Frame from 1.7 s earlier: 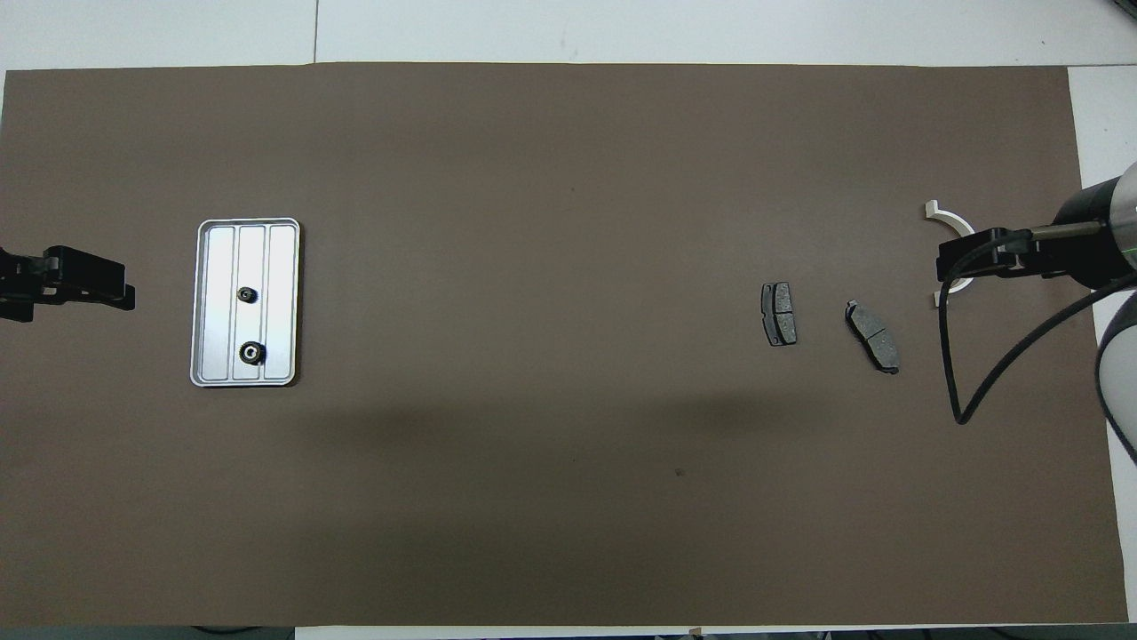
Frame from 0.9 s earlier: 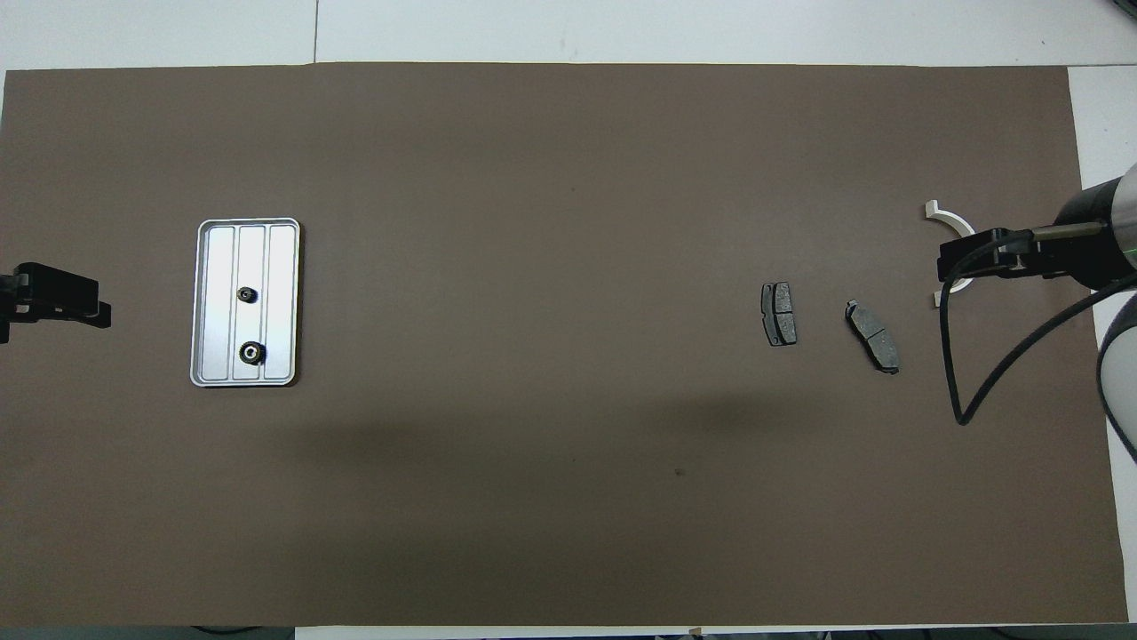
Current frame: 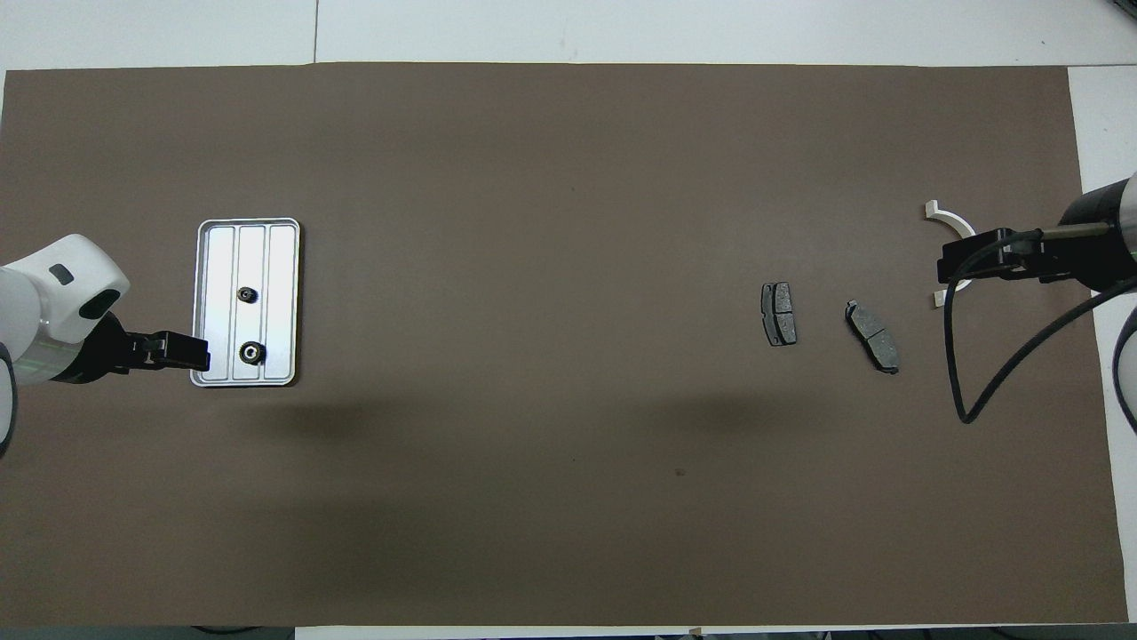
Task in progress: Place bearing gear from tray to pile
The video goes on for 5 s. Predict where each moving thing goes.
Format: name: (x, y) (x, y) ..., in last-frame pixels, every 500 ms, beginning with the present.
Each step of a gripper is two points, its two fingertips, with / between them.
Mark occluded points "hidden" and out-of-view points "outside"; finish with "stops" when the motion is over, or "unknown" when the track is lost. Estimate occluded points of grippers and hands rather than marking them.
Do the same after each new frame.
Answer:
larger black bearing gear: (252, 352) (252, 352) (252, 352) (252, 352) (252, 352) (252, 352) (252, 352) (252, 352) (252, 352) (247, 346) (266, 298)
robot's left gripper: (200, 359)/(124, 364) (228, 358)/(157, 361) (243, 356)/(176, 359) (261, 352)/(198, 355) (267, 352)/(205, 353) (269, 352)/(206, 353) (270, 352)/(209, 354) (274, 354)/(214, 355) (267, 354)/(230, 355) (256, 352)/(234, 353) (228, 309)/(203, 313)
robot's right gripper: (1040, 271)/(945, 271) (1042, 273)/(946, 273) (1036, 279)/(942, 279) (1032, 285)/(938, 286) (1016, 302)/(925, 303) (1008, 311)/(919, 312) (992, 304)/(905, 307) (984, 295)/(902, 314) (990, 298)/(908, 316) (1003, 314)/(920, 317) (983, 306)/(901, 302)

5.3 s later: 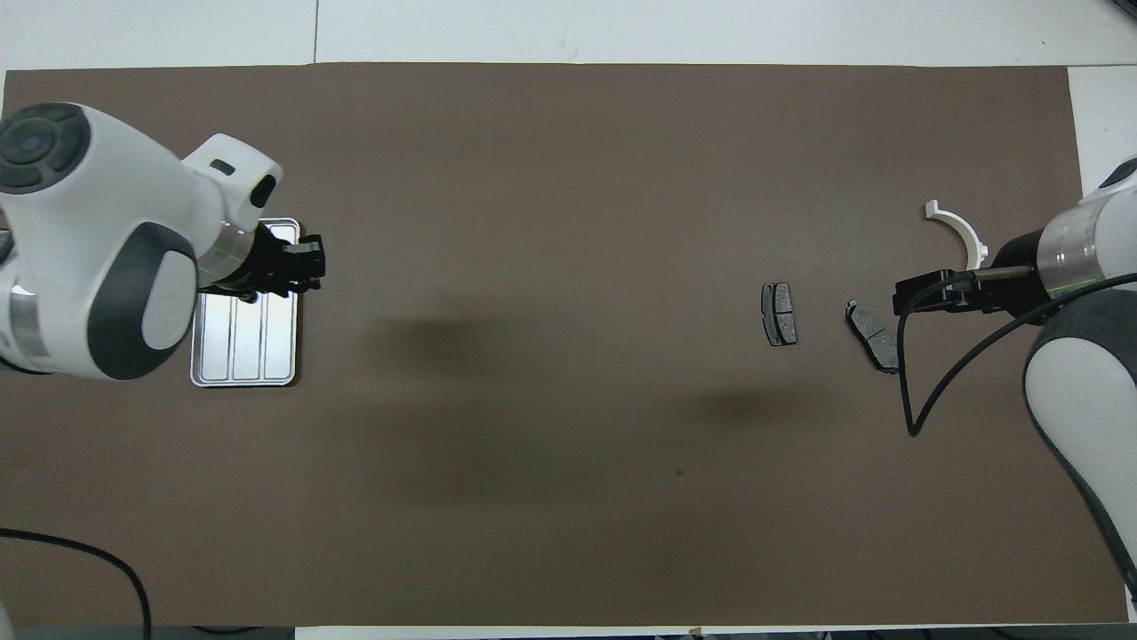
larger black bearing gear: (307, 265) (503, 279) hidden hidden hidden hidden (561, 309) stops
robot's left gripper: (314, 279)/(287, 286) (495, 297)/(469, 304) (595, 315)/(571, 322) (581, 306)/(558, 313) (575, 315)/(553, 322) (572, 309)/(551, 315) (578, 283)/(520, 302) (421, 216)/(351, 243) (160, 244)/(79, 258) (194, 290)/(124, 302) (234, 290)/(167, 298)
robot's right gripper: (981, 303)/(899, 305) (978, 301)/(895, 307) (978, 301)/(895, 310) (969, 309)/(888, 319) (897, 316)/(820, 318) (856, 305)/(786, 306) (859, 305)/(789, 305) (853, 300)/(783, 300) (787, 310)/(719, 301) (717, 322)/(654, 302) (668, 311)/(607, 289)

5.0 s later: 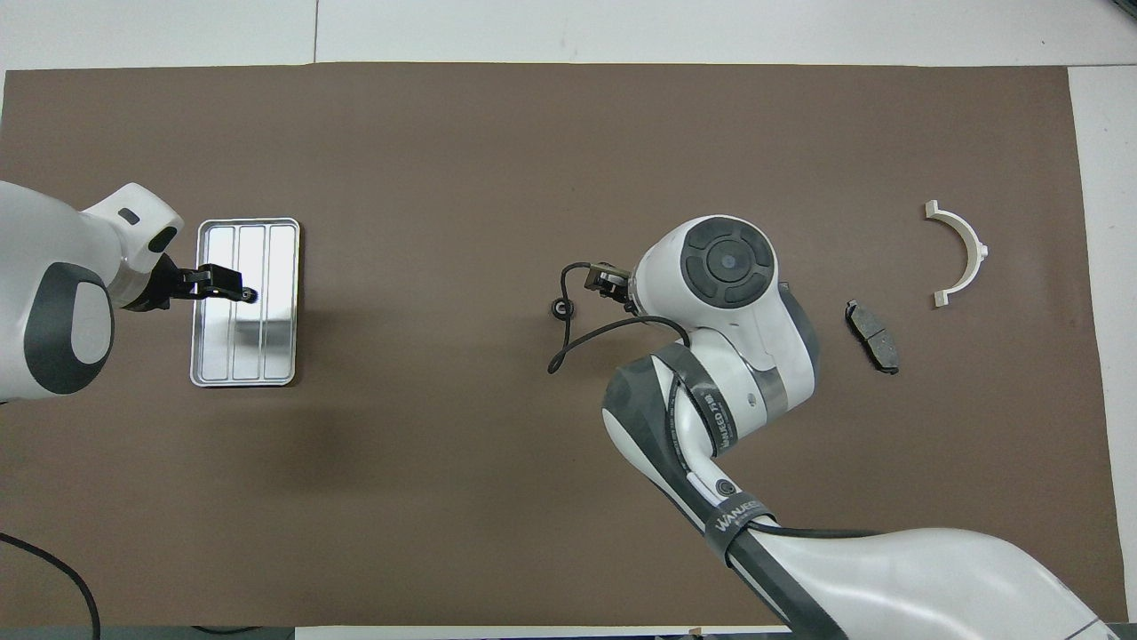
smaller black bearing gear: (247, 293) (247, 293) (247, 293) (247, 293) (247, 293) (247, 293) (248, 293) (246, 284) (234, 257) (407, 246) hidden
robot's left gripper: (230, 291)/(162, 300) (266, 284)/(204, 293) (269, 287)/(206, 296) (269, 296)/(207, 304) (266, 296)/(211, 304) (260, 298)/(221, 303) (257, 296)/(227, 301) (252, 296)/(237, 299) (241, 268)/(225, 273) (402, 262)/(386, 269) (550, 287)/(535, 294)
robot's right gripper: (671, 313)/(610, 290) (620, 302)/(561, 277) (596, 304)/(539, 280) (595, 318)/(540, 295) (592, 321)/(541, 300) (576, 313)/(556, 305) (579, 310)/(559, 301) (650, 274)/(626, 268) (785, 235)/(757, 235) (901, 215)/(873, 221) (927, 218)/(903, 225)

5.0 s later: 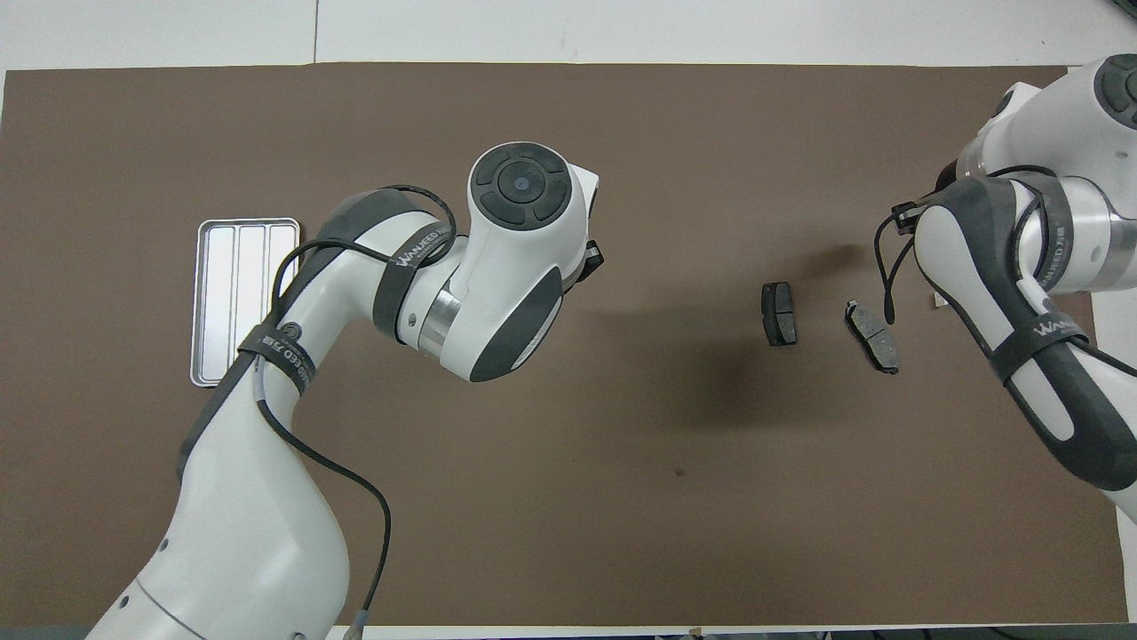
robot's left gripper: (553, 286)/(538, 293) (571, 273)/(556, 280) (571, 281)/(557, 288) (572, 284)/(558, 290) (572, 284)/(557, 292) (585, 273)/(530, 300) (485, 214)/(424, 248) (205, 191)/(124, 225) (19, 232)/outside (10, 231)/outside (26, 251)/outside
robot's right gripper: (926, 219)/(902, 226) (904, 225)/(881, 232) (890, 224)/(868, 231) (889, 225)/(867, 232) (889, 225)/(867, 232) (890, 225)/(865, 232) (900, 217)/(851, 233) (869, 230)/(807, 242) (778, 266)/(703, 264) (668, 300)/(596, 284) (613, 308)/(549, 288)

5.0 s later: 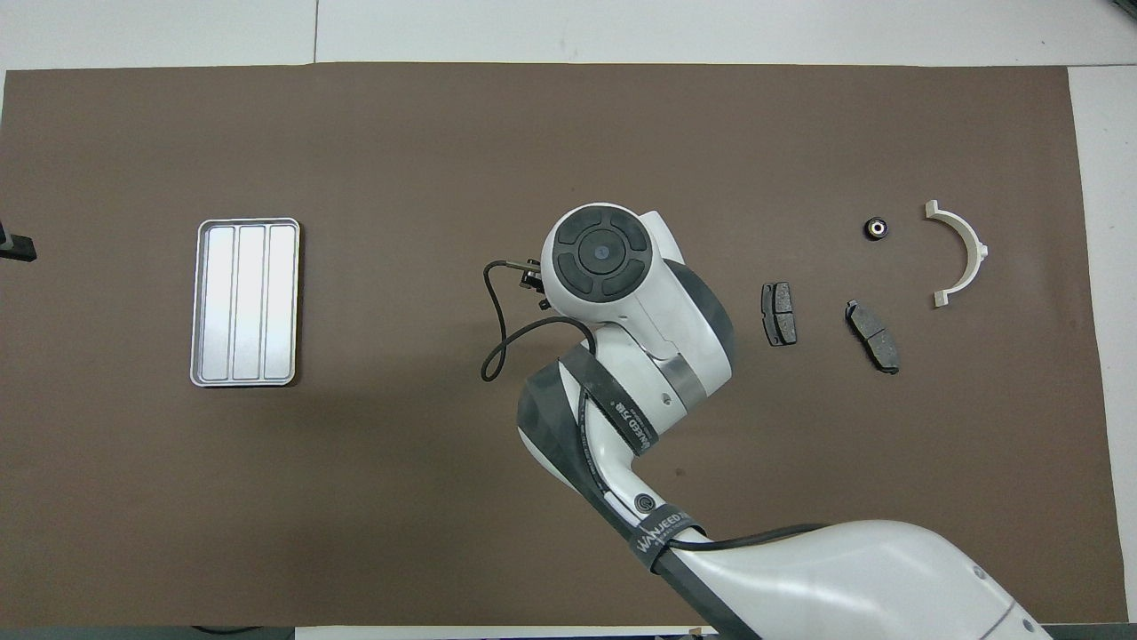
robot's left gripper: (20, 249)/outside (114, 265)/(27, 289) (159, 265)/(68, 281) (158, 266)/(66, 282) (154, 265)/(62, 282) (154, 266)/(62, 282) (154, 267)/(62, 283) (153, 268)/(60, 284) (141, 271)/(45, 286) stops
robot's right gripper: (617, 308)/(551, 287) (607, 306)/(548, 286) (605, 294)/(547, 275) (596, 291)/(540, 273) (593, 292)/(547, 277) (574, 284)/(560, 279) (611, 271)/(596, 267) (759, 218)/(740, 219) (854, 199)/(837, 203) (839, 215)/(823, 218) (821, 218)/(806, 222)

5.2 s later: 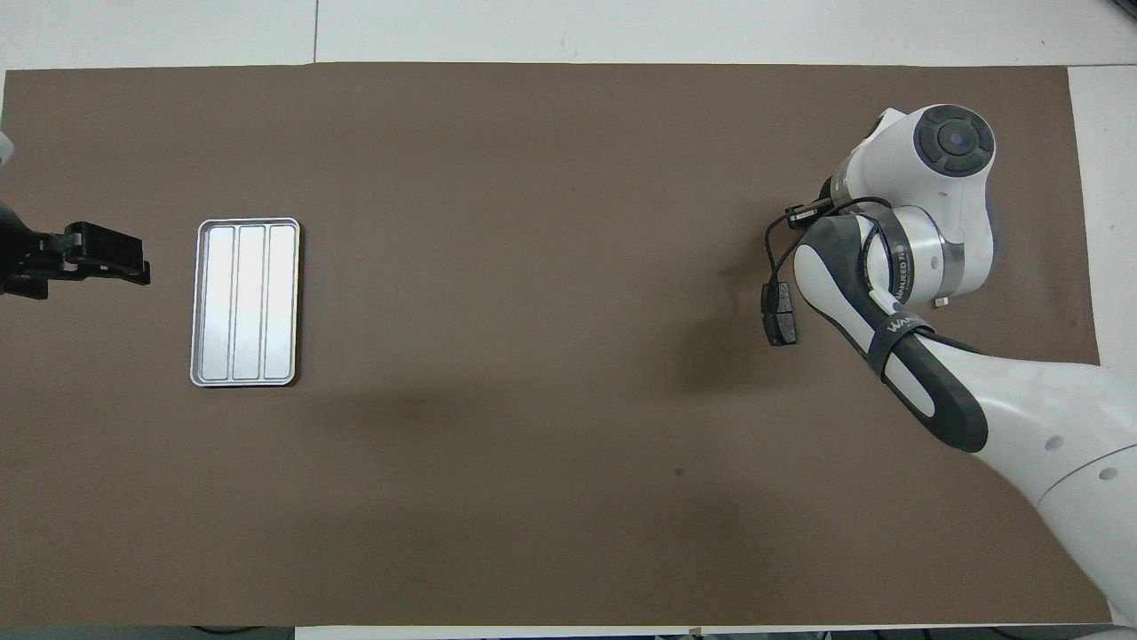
robot's right gripper: (820, 218)/(805, 222) (828, 216)/(796, 223) (858, 204)/(796, 219) (865, 199)/(801, 214) (873, 192)/(808, 207) (939, 219)/(860, 237) (1023, 289)/(926, 306) (1043, 332)/(942, 349) (1026, 329)/(931, 344) (1017, 323)/(924, 337) (1016, 309)/(923, 322)

